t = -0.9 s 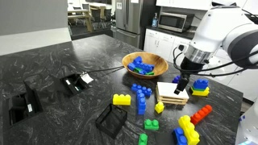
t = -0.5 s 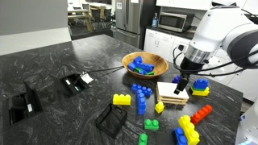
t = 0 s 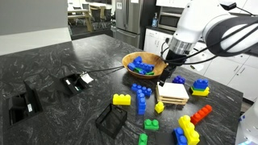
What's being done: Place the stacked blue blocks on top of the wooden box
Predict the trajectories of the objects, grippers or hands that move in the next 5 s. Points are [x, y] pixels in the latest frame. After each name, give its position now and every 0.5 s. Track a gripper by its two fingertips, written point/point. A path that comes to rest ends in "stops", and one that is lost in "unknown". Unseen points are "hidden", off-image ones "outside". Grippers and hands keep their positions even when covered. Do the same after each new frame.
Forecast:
stacked blue blocks: [141, 102] [141, 102] [141, 102] [141, 102] [141, 102] [141, 102] [141, 102] [140, 102] [138, 99] [137, 92] [142, 85]
gripper: [167, 77]/[161, 85] [166, 77]/[159, 85] [157, 85]/[148, 92] [149, 86]/[137, 92] [150, 91]/[135, 95] [149, 99]/[133, 100] [146, 101]/[132, 101] [142, 101]/[136, 101] [140, 97]/[134, 97] [138, 91]/[132, 91] [144, 82]/[138, 82]

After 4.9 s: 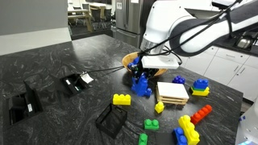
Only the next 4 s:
stacked blue blocks: [140, 85] [156, 82] [175, 84] [176, 87] [176, 88] [177, 86] [177, 82] [176, 83] [175, 84]
gripper: [142, 83]/[136, 83] [160, 79]/[154, 80] [177, 81]/[172, 83] [179, 84]/[175, 86] [179, 85]/[177, 87] [179, 83]/[177, 86] [179, 79]/[177, 81] [178, 81]/[176, 84] [176, 76]/[173, 82]

